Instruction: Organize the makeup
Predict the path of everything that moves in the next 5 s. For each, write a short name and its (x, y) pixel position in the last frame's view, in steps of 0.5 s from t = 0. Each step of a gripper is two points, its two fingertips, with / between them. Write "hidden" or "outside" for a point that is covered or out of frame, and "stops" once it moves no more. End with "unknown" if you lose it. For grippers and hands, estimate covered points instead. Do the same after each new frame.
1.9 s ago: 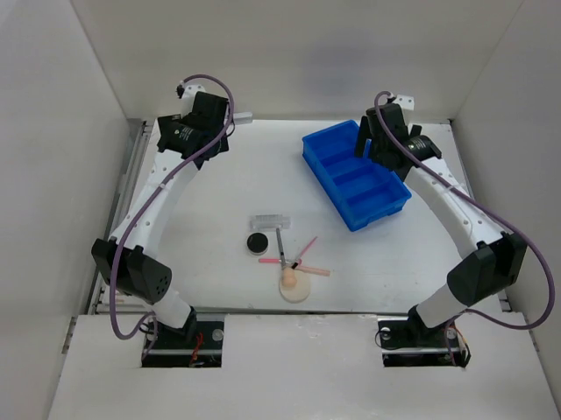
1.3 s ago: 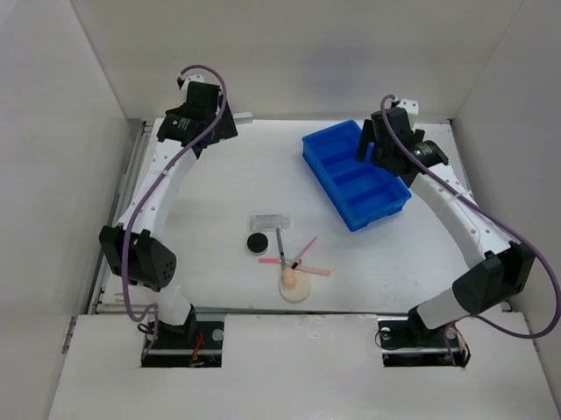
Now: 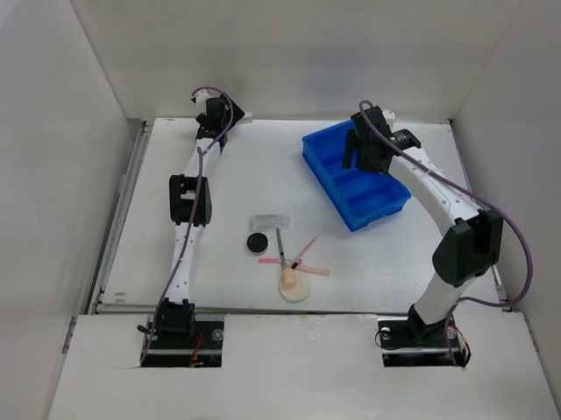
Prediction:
small clear vial with black cap: (239, 118) (239, 118) (242, 119) (255, 122) (273, 129) (284, 133) (295, 138) stops
robot's left gripper: (222, 124)/(238, 110) (223, 119)/(238, 104) (228, 119)/(242, 104) (243, 125)/(259, 112) (254, 122)/(276, 113) (257, 128)/(280, 122) (262, 136)/(285, 131) (225, 130)/(255, 124) (204, 156)/(236, 148) (263, 147)/(288, 152) (280, 139)/(301, 143)
robot's right gripper: (352, 166)/(383, 170) (351, 171)/(381, 174) (351, 172)/(381, 176) (353, 173)/(383, 176) (356, 174)/(386, 177) (356, 174)/(386, 177) (350, 172)/(380, 175) (296, 110)/(324, 114) (277, 125)/(302, 129) (354, 106)/(386, 113) (353, 132)/(384, 138)

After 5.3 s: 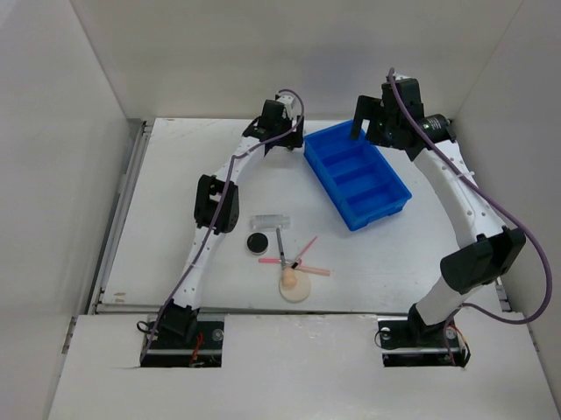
small clear vial with black cap: (296, 138) (296, 138) (296, 138) (294, 136) (291, 132) (287, 128) (308, 125) (330, 135) (327, 153) stops
robot's left gripper: (281, 139)/(302, 141) (282, 141)/(301, 143) (284, 144)/(300, 145) (287, 144)/(297, 145) (289, 145)/(295, 146) (281, 139)/(287, 140) (293, 122)/(300, 124) (325, 138)/(331, 139) (318, 132)/(339, 134) (270, 170)/(298, 183) (252, 209)/(276, 225)
robot's right gripper: (352, 133)/(383, 138) (350, 136)/(381, 142) (349, 136)/(380, 141) (349, 136)/(379, 142) (349, 136)/(379, 142) (348, 136)/(378, 142) (361, 136)/(393, 143) (377, 140)/(411, 149) (379, 144)/(412, 153) (380, 157)/(413, 166) (381, 157)/(414, 167)

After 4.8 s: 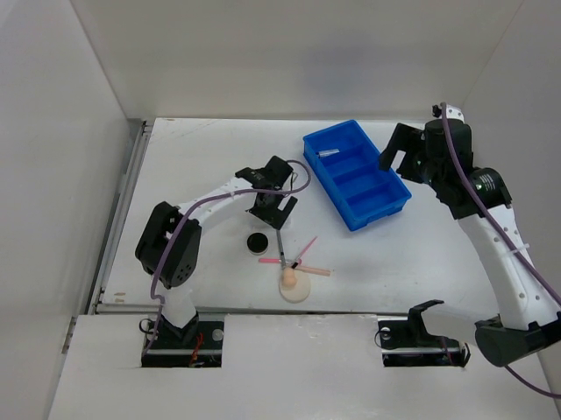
clear plastic bottle: (270, 221) (270, 221) (268, 211) (267, 208) (266, 208) hidden hidden (330, 145) stops
robot's left gripper: (250, 210)/(275, 226) (253, 213)/(276, 229) (267, 204)/(272, 207) (259, 197)/(281, 209) (269, 203)/(278, 207) (305, 138)/(314, 143) (326, 133)/(335, 136) (322, 121)/(345, 130) (290, 141)/(322, 148) (244, 228)/(277, 228) (242, 247)/(273, 244)
robot's right gripper: (382, 156)/(414, 166) (379, 159)/(411, 168) (379, 161)/(411, 170) (379, 161)/(411, 170) (377, 162)/(409, 171) (372, 163)/(404, 171) (373, 174)/(405, 183) (374, 175)/(406, 184) (380, 184)/(412, 193) (370, 187)/(400, 196) (368, 187)/(397, 196)

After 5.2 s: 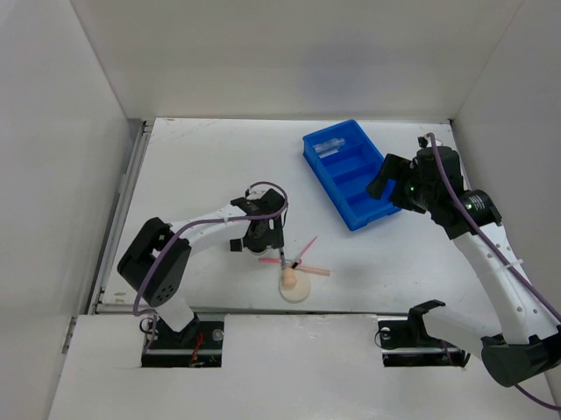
round jar with black lid: (257, 243) (263, 229) (278, 197) (336, 155) (356, 172) (358, 183) stops
grey makeup pencil: (280, 248) (280, 248) (280, 248) (280, 248) (280, 248) (280, 248) (280, 248) (280, 248) (283, 235) (300, 184) (336, 147)
robot's left gripper: (243, 249)/(274, 247) (248, 245)/(266, 243) (272, 199)/(291, 199) (333, 155)/(350, 156) (339, 154)/(364, 154) (322, 154)/(340, 155) (286, 205)/(297, 205) (274, 246)/(289, 244) (283, 248)/(285, 248) (301, 177)/(303, 178) (335, 146)/(336, 147)
robot's right gripper: (368, 187)/(397, 196) (368, 187)/(397, 196) (371, 186)/(401, 195) (376, 185)/(406, 196) (377, 186)/(407, 197) (382, 185)/(412, 196) (381, 199)/(396, 204) (375, 197)/(392, 203) (375, 197)/(393, 203) (378, 196)/(396, 202) (389, 197)/(406, 205)

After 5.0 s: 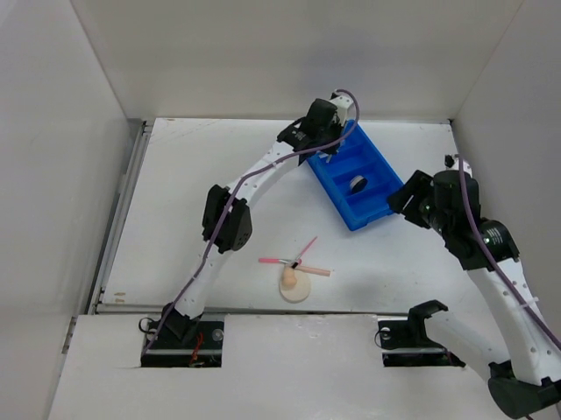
grey makeup pencil: (337, 145) (344, 137) (346, 148) (349, 162) (349, 166) (349, 166) (348, 165) (346, 162) stops
peach makeup sponge: (288, 277) (288, 277) (288, 277) (288, 277) (288, 277) (288, 277) (288, 277) (297, 261) (352, 194) (366, 201) hidden
robot's left gripper: (336, 144)/(338, 145) (348, 137)/(349, 137) (348, 144)/(350, 145) (344, 148)/(354, 151) (303, 134)/(325, 141) (212, 195)/(240, 192) (200, 199)/(228, 193) (199, 200)/(228, 195) (195, 196)/(226, 190) stops
robot's right gripper: (388, 197)/(405, 205) (385, 198)/(402, 207) (384, 198)/(402, 207) (384, 198)/(402, 207) (360, 206)/(380, 210) (289, 268)/(313, 260) (277, 287)/(295, 279) (284, 272)/(286, 271) (354, 190)/(356, 190) (372, 190)/(379, 192) (352, 190)/(371, 193)

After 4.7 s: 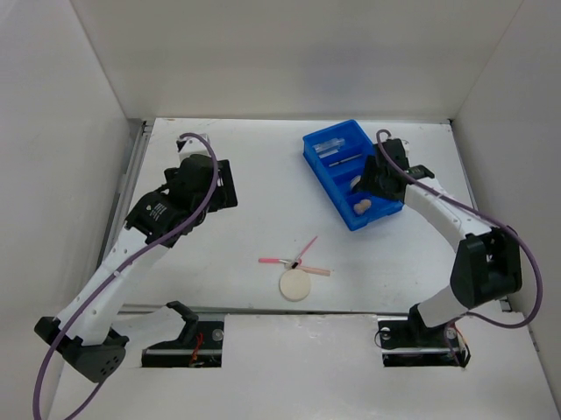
round beige powder puff: (295, 284) (295, 284) (292, 284) (291, 280) (328, 229) (369, 196) (381, 196) (382, 197) hidden (382, 199) (382, 199)
robot's left gripper: (198, 195)/(229, 191) (195, 191)/(227, 186) (195, 190)/(227, 185) (196, 190)/(227, 185) (196, 190)/(227, 185) (190, 190)/(222, 185) (188, 191)/(220, 185) (188, 191)/(221, 185) (189, 191)/(221, 186) (188, 192)/(220, 185) (183, 196)/(215, 189)
robot's right gripper: (363, 188)/(383, 194) (318, 239)/(335, 235) (301, 295)/(317, 288) (300, 284)/(300, 284) (330, 218)/(330, 218) (388, 198)/(388, 198) (381, 189)/(395, 193) (392, 178)/(394, 179) (381, 187)/(383, 187) (302, 244)/(319, 243) (294, 248)/(307, 251)

